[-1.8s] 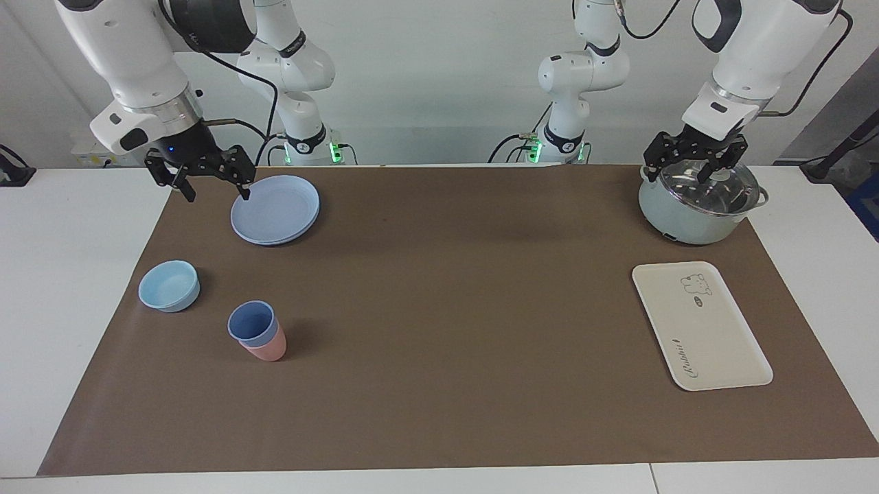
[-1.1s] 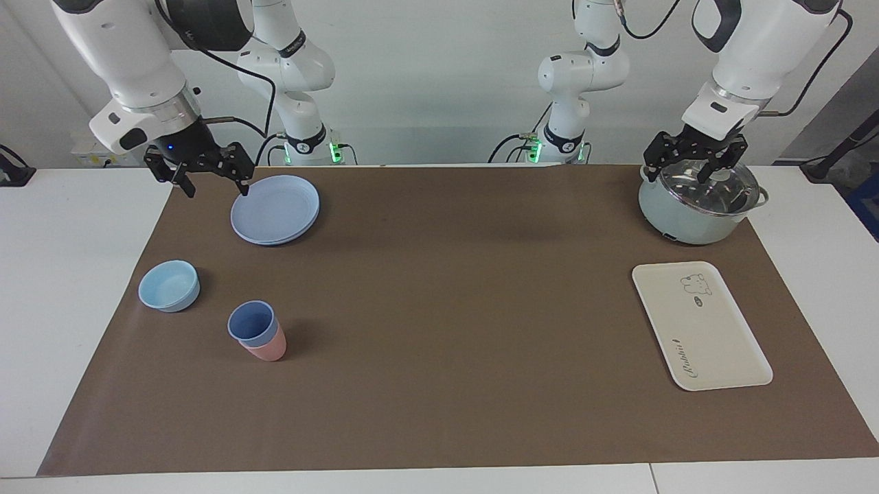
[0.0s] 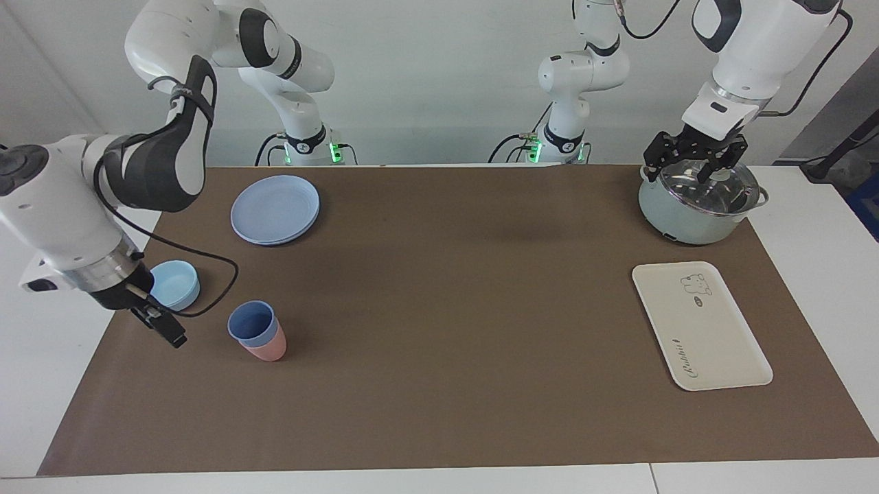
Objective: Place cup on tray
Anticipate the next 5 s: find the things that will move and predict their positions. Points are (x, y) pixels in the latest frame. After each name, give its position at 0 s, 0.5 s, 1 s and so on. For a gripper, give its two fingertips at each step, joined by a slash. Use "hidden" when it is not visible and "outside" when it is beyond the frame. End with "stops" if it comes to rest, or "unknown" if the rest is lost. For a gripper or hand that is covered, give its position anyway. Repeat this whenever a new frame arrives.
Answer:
blue cup: (257, 329) (257, 329) (257, 329) (257, 329) (257, 329) (262, 326) (314, 298) (361, 252) (426, 219) (440, 216) (439, 217)
pink cup: (262, 339) (262, 339) (262, 339) (262, 339) (263, 339) (266, 337) (314, 314) (358, 272) (419, 242) (432, 238) (431, 239)
robot's right gripper: (151, 317)/(181, 340) (177, 344)/(190, 373) (212, 343)/(216, 376) (236, 339)/(238, 374) (254, 334)/(255, 369) (278, 324)/(280, 357) (319, 308)/(320, 338) (375, 242)/(379, 273) (423, 224)/(426, 254) (432, 225)/(433, 256) (432, 225)/(432, 256)

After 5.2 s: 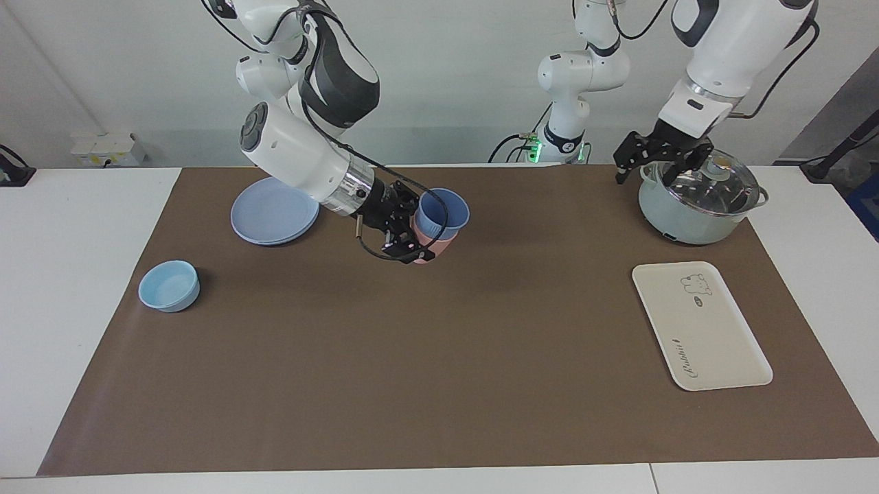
blue cup: (439, 217) (439, 217) (439, 217) (439, 217) (441, 215) (495, 208) (603, 237) (678, 275) (717, 297) (713, 299) (707, 299)
pink cup: (431, 239) (431, 239) (431, 239) (430, 239) (429, 239) (417, 231) (371, 246) (322, 283) (291, 308) (276, 316) (259, 322)
robot's left gripper: (629, 179)/(673, 180) (515, 185)/(552, 185) (466, 201)/(492, 204) (460, 216)/(470, 217) (465, 210)/(467, 210) (514, 192)/(516, 191) (634, 231)/(636, 230) (727, 274)/(729, 274) (744, 290)/(746, 290) (732, 294)/(743, 288) (735, 269)/(764, 261)
robot's right gripper: (432, 225)/(432, 256) (432, 225)/(433, 256) (432, 225)/(433, 256) (432, 225)/(433, 256) (429, 225)/(429, 257) (422, 223)/(422, 255) (375, 239)/(376, 268) (328, 280)/(327, 308) (296, 302)/(293, 332) (279, 310)/(275, 339) (264, 314)/(260, 345)

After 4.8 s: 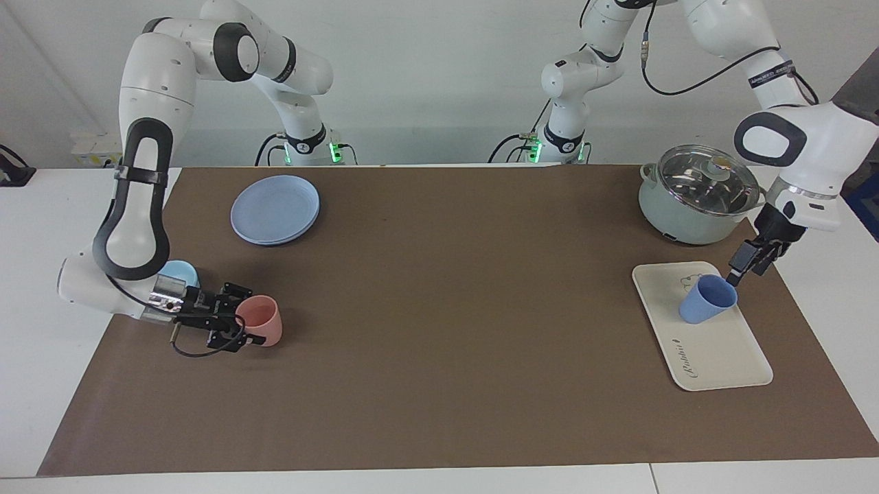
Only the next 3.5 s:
robot's left gripper: (736, 283)/(760, 273) (681, 244)/(720, 242) (624, 223)/(669, 231) (644, 195)/(690, 203) (651, 186)/(697, 191) (640, 182)/(687, 184) stops
robot's right gripper: (271, 312)/(267, 341) (248, 315)/(248, 345) (187, 295)/(208, 315) (190, 252)/(230, 260) (202, 207)/(251, 208) (194, 191)/(245, 192) (201, 187)/(251, 187) (200, 177)/(251, 177)

